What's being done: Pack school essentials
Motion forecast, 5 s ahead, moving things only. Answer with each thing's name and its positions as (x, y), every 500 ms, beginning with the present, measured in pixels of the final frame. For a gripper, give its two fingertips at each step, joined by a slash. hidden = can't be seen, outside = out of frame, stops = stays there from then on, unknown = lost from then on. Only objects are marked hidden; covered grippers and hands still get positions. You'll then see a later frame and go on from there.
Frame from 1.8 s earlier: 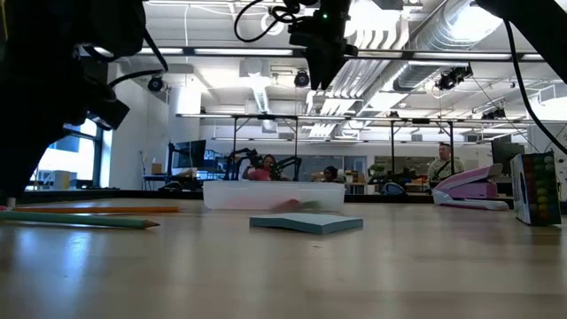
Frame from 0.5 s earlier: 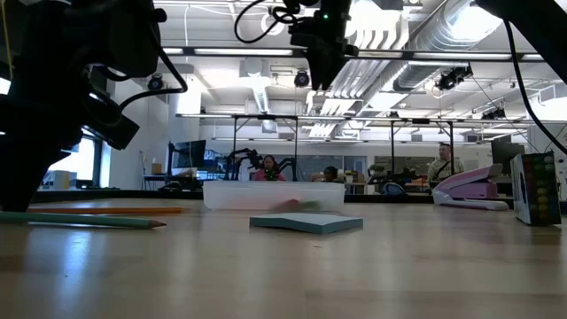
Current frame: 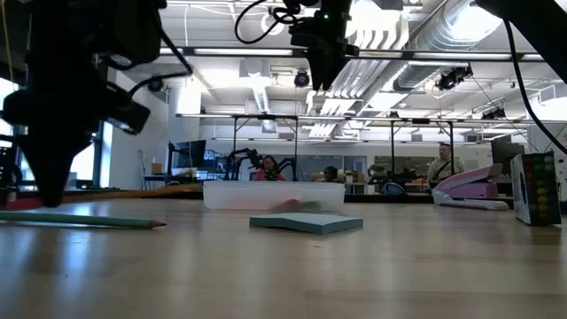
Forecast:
orange pencil: (106, 196) (171, 153) (218, 124) (250, 132) (260, 151) (265, 180) (262, 205) stops
robot's left gripper: (52, 206)/(51, 206) (129, 168)/(129, 168) (186, 139)/(186, 138) (221, 146)/(222, 146) (241, 170)/(242, 170) (234, 176)/(237, 174) (227, 157)/(230, 154) (180, 119)/(181, 115) (146, 126)/(147, 122) (127, 117)/(124, 111) (90, 105)/(83, 97)
robot's right gripper: (317, 91)/(325, 91) (325, 75)/(334, 76) (328, 71)/(339, 72) (329, 72)/(341, 73) (329, 72)/(340, 73) (329, 72)/(339, 72) (329, 72)/(338, 73) (327, 71)/(336, 73) (324, 47)/(334, 55) (321, 20)/(336, 29) (318, 4)/(338, 17)

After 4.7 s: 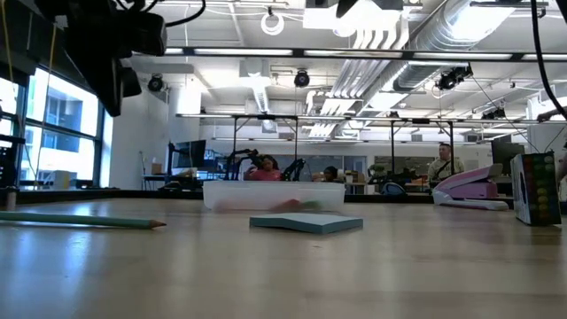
green pencil: (76, 220) (76, 220) (76, 220) (76, 220) (76, 220) (92, 207) (130, 176) (168, 145) (230, 126) (259, 138) (265, 164)
robot's left gripper: (116, 114)/(112, 108) (62, 99)/(49, 88) (9, 103)/outside outside outside outside outside (89, 173)/(86, 172) (191, 140)/(191, 139) (227, 158)/(228, 157) (224, 169)/(225, 167)
robot's right gripper: (322, 8)/(339, 19) (316, 0)/(338, 14) outside/(337, 12) (314, 6)/(333, 19) (317, 7)/(336, 20) (317, 8)/(336, 20) (313, 14)/(334, 25) (303, 0)/(322, 12) (309, 21)/(326, 28) (317, 44)/(330, 48) (326, 60)/(337, 61)

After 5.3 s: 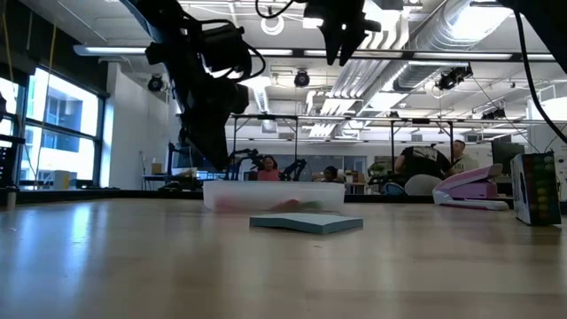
robot's left gripper: (223, 169)/(226, 165) (224, 122)/(226, 114) (209, 57)/(208, 48) (184, 42)/(179, 29) (147, 26)/(137, 11) (140, 49)/(133, 36) (148, 73)/(142, 61) stops
robot's right gripper: (330, 65)/(340, 66) (325, 64)/(336, 67) (315, 48)/(327, 55) (306, 17)/(328, 31) outside/(332, 11) outside/(334, 5) outside/(340, 17) (305, 35)/(338, 55) (297, 97)/(332, 113) (312, 159)/(343, 172) (294, 181)/(333, 196)

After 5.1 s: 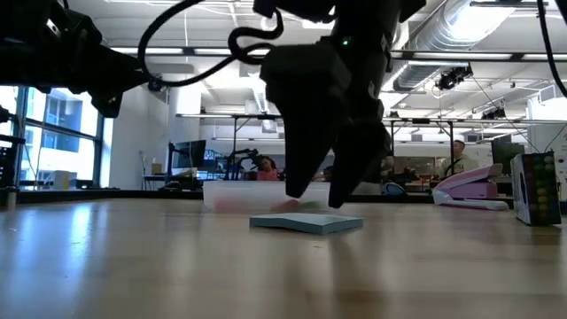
blue sticky note pad: (307, 222) (307, 222) (304, 223) (304, 223) (305, 212) (305, 195) (268, 148) (284, 160) (286, 179) (288, 198) (288, 198)
robot's right gripper: (297, 195)/(335, 207) (297, 212)/(332, 215) (294, 245)/(332, 236) (309, 260)/(343, 241) (312, 257)/(339, 242) (299, 211)/(322, 203) (268, 161)/(282, 157) (287, 170)/(292, 163) (295, 176)/(299, 173) (298, 153)/(310, 153) (309, 110)/(349, 117)

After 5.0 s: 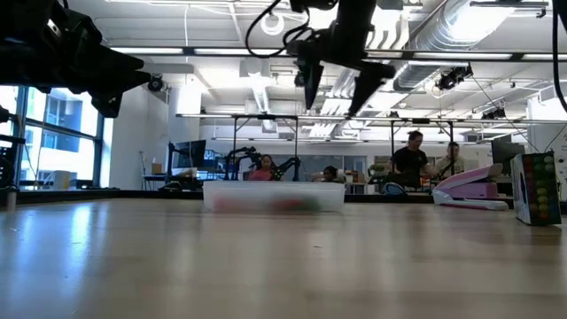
Crayola crayon box: (535, 189) (535, 189) (535, 189) (535, 189) (535, 189) (535, 189) (535, 189) (535, 189) (525, 187) (513, 184) (434, 160)
robot's right gripper: (309, 110)/(349, 117) (362, 104)/(415, 101) (390, 89)/(436, 83) (416, 76)/(422, 76) (506, 79)/(470, 87) outside/(493, 133) outside/(497, 169) outside/(502, 189) (543, 193)/(508, 189) (508, 180)/(491, 182) (466, 161)/(458, 167)

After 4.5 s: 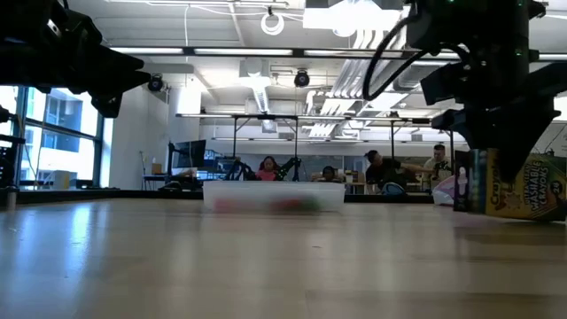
Crayola crayon box: (513, 184) (434, 160) (355, 136) (290, 120) (279, 138) (277, 157) (273, 167) (264, 170) stops
robot's right gripper: (508, 180)/(491, 182) (466, 161)/(458, 167) (335, 97)/(337, 110) (275, 103)/(279, 115) (269, 127)/(269, 135) (270, 144)/(268, 154) (270, 141)/(266, 162) (285, 133)/(284, 153) (278, 110)/(280, 129) (262, 107)/(273, 120) (261, 128)/(266, 132)

